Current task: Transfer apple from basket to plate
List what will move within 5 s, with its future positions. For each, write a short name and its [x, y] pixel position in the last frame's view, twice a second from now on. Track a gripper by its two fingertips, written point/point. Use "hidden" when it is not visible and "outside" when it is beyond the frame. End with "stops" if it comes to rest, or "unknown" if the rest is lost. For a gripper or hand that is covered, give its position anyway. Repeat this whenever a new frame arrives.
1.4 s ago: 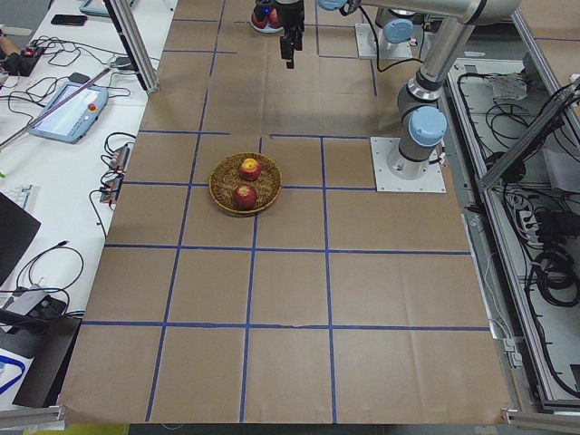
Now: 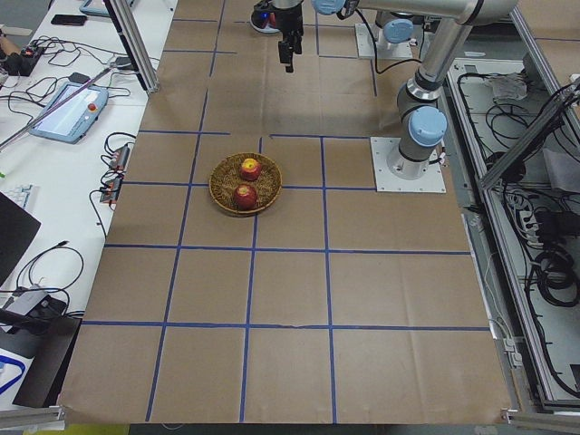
red and yellow apple: [250, 169] [250, 169] [250, 169] [250, 169] [251, 169] [251, 168] [253, 133] [255, 101] [260, 91] [264, 84] [264, 84]
right gripper: [289, 73]/[289, 63] [269, 106]/[269, 97] [248, 140]/[249, 131] [240, 161]/[241, 152] [243, 169]/[244, 159] [246, 177]/[247, 166] [248, 141]/[250, 131] [251, 108]/[252, 98] [257, 98]/[258, 89] [261, 88]/[262, 80] [260, 86]/[261, 77]

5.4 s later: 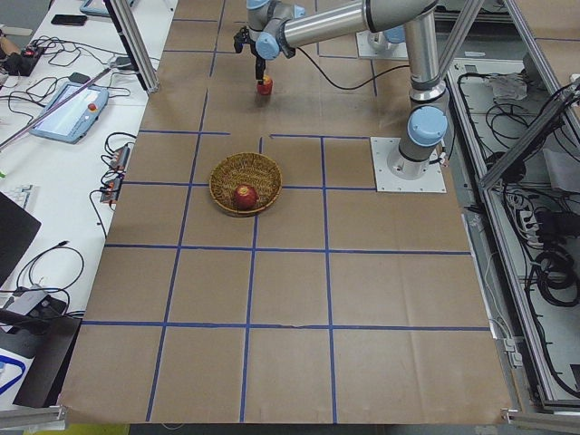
red and yellow apple: [264, 85] [264, 85] [264, 85] [264, 85] [264, 85] [264, 85] [263, 79] [262, 45] [261, 12] [262, 3] [264, 4]
right gripper: [259, 83]/[260, 75] [277, 78]/[278, 69] [290, 75]/[290, 66] [291, 78]/[291, 69] [293, 81]/[293, 72] stops
left gripper: outside outside outside outside [262, 75]/[263, 66] [262, 84]/[263, 75] [262, 85]/[262, 76] [260, 51]/[261, 43] [258, 17]/[259, 10] [260, 7]/[261, 1] [263, 9]/[264, 2]

